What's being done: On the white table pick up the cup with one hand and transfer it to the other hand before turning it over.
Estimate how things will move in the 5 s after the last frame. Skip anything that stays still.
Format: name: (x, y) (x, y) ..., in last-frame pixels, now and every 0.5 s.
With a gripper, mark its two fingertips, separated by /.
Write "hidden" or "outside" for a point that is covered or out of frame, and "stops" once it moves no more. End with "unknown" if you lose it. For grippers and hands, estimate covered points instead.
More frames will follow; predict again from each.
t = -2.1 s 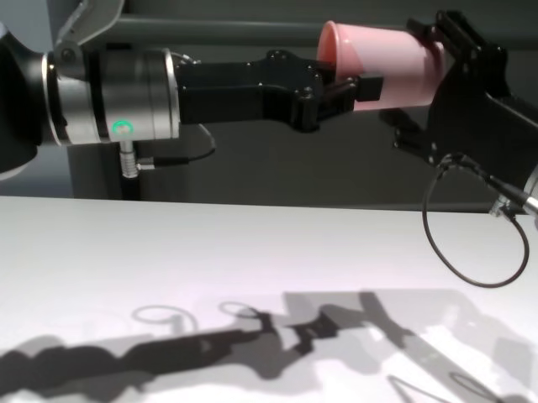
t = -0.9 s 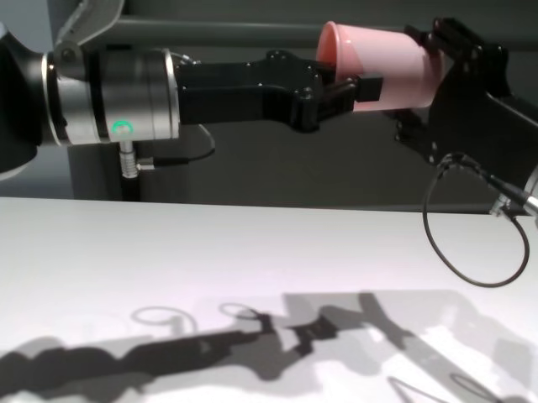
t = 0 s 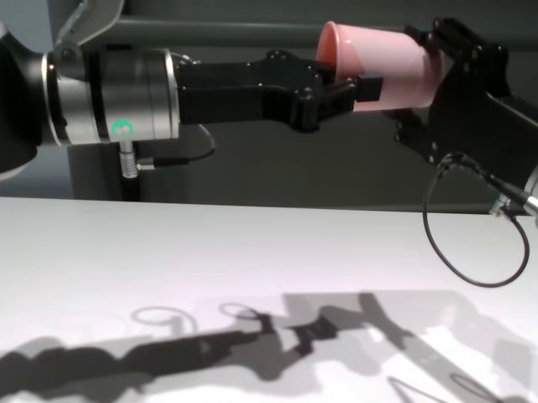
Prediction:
robot's left gripper: (381, 78)/(383, 81) (381, 77)/(385, 81) (381, 73)/(394, 85) (375, 66)/(405, 93) (370, 63)/(408, 97) (368, 63)/(408, 99) (353, 66)/(392, 101) (306, 66)/(347, 97) (230, 62)/(278, 84) (161, 93)/(216, 111) (124, 146)/(183, 164)

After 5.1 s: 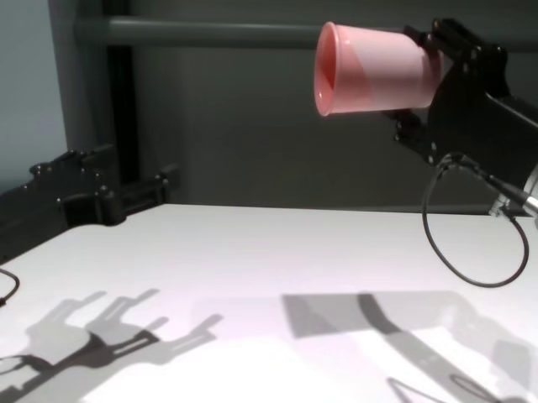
pink plastic cup: (377, 69) (377, 69) (377, 69) (383, 70) (414, 69) (453, 59) (467, 62) (451, 85) (424, 131) (397, 180) (383, 224)
robot's left gripper: (122, 151)/(181, 169) (124, 185)/(182, 207) (130, 209)/(186, 232) (131, 213)/(187, 236) (130, 211)/(187, 233) stops
robot's right gripper: (411, 35)/(390, 101) (411, 35)/(390, 101) (411, 35)/(390, 101) (418, 37)/(398, 103) (450, 32)/(431, 98) (488, 16)/(477, 82) (491, 9)/(502, 69) (464, 30)/(496, 74) (416, 84)/(462, 109) (382, 143)/(432, 153) (364, 191)/(414, 193)

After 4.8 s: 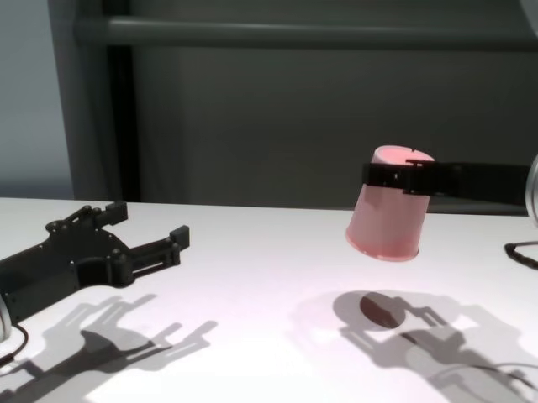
pink plastic cup: (389, 204) (375, 250) (365, 275) (368, 283) (369, 285) (368, 290) stops
robot's right gripper: (371, 172)/(421, 177) (354, 216)/(403, 216) (343, 243)/(392, 240) (344, 252)/(393, 249) (344, 253)/(396, 250) (340, 252)/(400, 249) (337, 251)/(403, 248) (336, 224)/(402, 221) (349, 157)/(415, 156) (398, 125)/(463, 124) (442, 176)/(505, 172)

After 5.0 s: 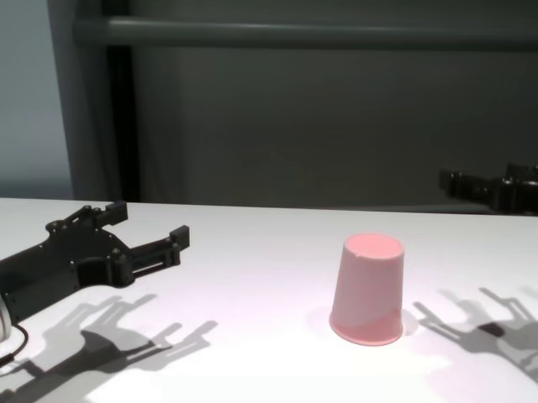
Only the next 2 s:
robot's right gripper: (442, 176)/(505, 172) (454, 242)/(517, 235) (459, 265)/(523, 257) stops

